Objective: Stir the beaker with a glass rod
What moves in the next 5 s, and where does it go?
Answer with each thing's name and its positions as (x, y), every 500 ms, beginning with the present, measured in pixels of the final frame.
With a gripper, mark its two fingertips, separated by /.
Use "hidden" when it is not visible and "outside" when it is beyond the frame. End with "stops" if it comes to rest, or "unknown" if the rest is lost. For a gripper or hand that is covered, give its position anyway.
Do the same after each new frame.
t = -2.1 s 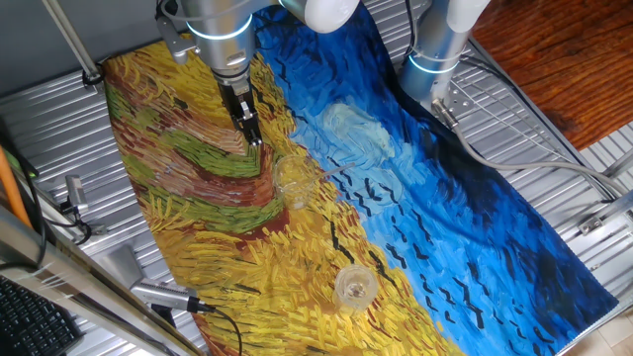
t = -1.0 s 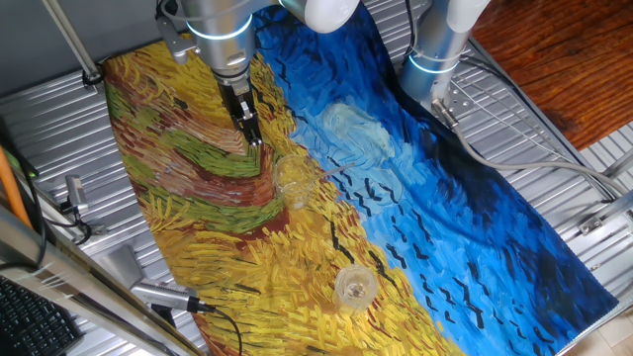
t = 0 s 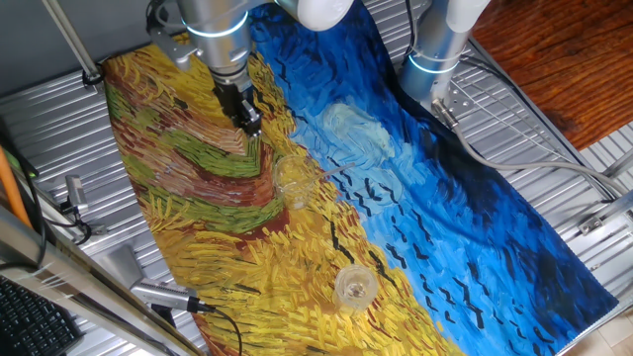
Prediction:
gripper: (250, 137)/(237, 125) (250, 136)/(237, 126) (248, 135)/(239, 127) (247, 134)/(240, 129) (244, 131)/(243, 131) (243, 131)/(243, 131) (243, 131)/(243, 131) (245, 131)/(245, 131) (261, 135)/(259, 134) (275, 138)/(268, 134) (274, 139)/(267, 135)

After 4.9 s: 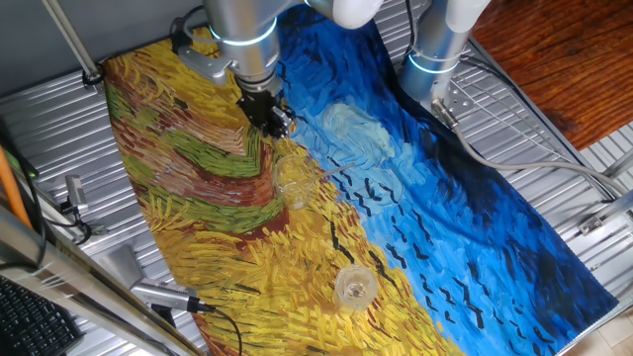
gripper: (274, 140)/(267, 136) (272, 138)/(270, 137) (276, 139)/(268, 135) (294, 143)/(279, 136) (305, 150)/(290, 142) (305, 149)/(290, 142) (306, 148)/(289, 143) (307, 147)/(290, 145) (315, 154)/(297, 154) (319, 159)/(300, 160) (318, 159)/(300, 161)

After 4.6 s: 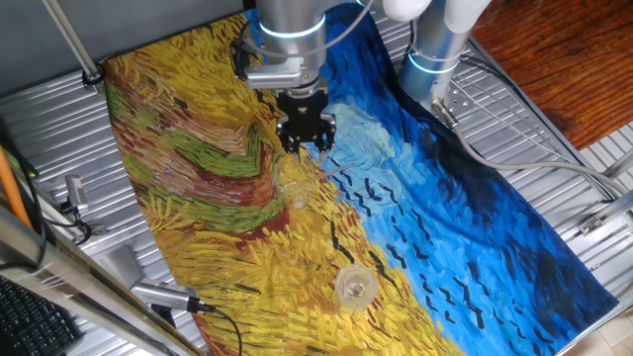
gripper: (319, 159)/(300, 160) (318, 159)/(300, 161) (318, 159)/(300, 161) (323, 160)/(304, 163) (329, 161)/(311, 164) (332, 164)/(313, 167) (333, 169)/(315, 171) stops

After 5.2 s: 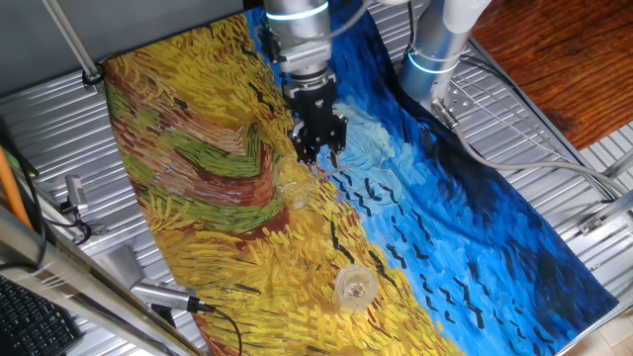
gripper: (333, 165)/(317, 173) (334, 164)/(319, 173) (336, 164)/(321, 173) (336, 164)/(321, 172) (335, 164)/(321, 173) (336, 164)/(322, 174) (338, 169)/(324, 179) (338, 169)/(325, 179) (336, 171)/(328, 177) stops

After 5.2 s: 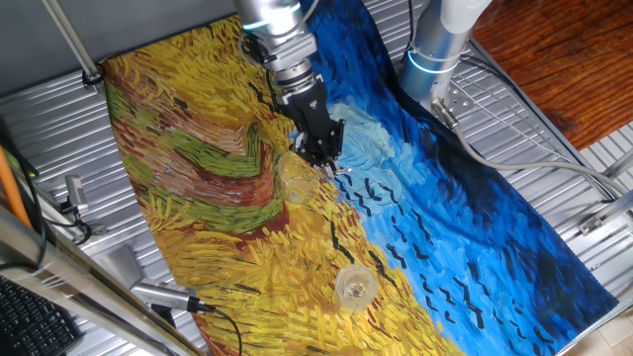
gripper: (333, 173)/(331, 175) (334, 173)/(332, 175) (333, 173)/(331, 175) (332, 174)/(330, 176) (331, 173)/(328, 175) (328, 171)/(326, 173) (326, 170)/(324, 172) (326, 169)/(324, 171) (325, 166)/(322, 168) (321, 167)/(319, 169) (319, 167)/(317, 169)

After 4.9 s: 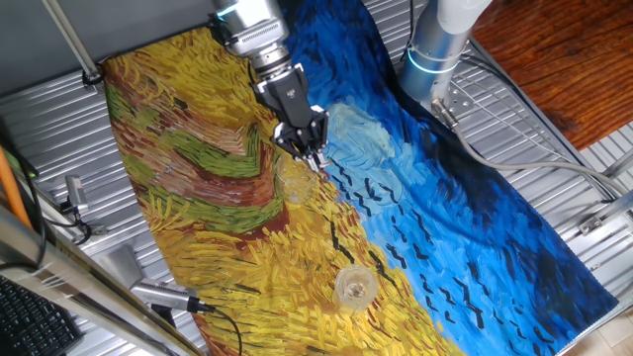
gripper: (319, 167)/(317, 169) (319, 164)/(316, 165) (318, 161)/(316, 162) (317, 162)/(315, 163) (313, 166)/(311, 168) (310, 169)/(308, 170) (307, 171)/(305, 172) (306, 171)/(303, 173) (304, 167)/(302, 169) (303, 163)/(300, 165) (302, 157)/(299, 158)

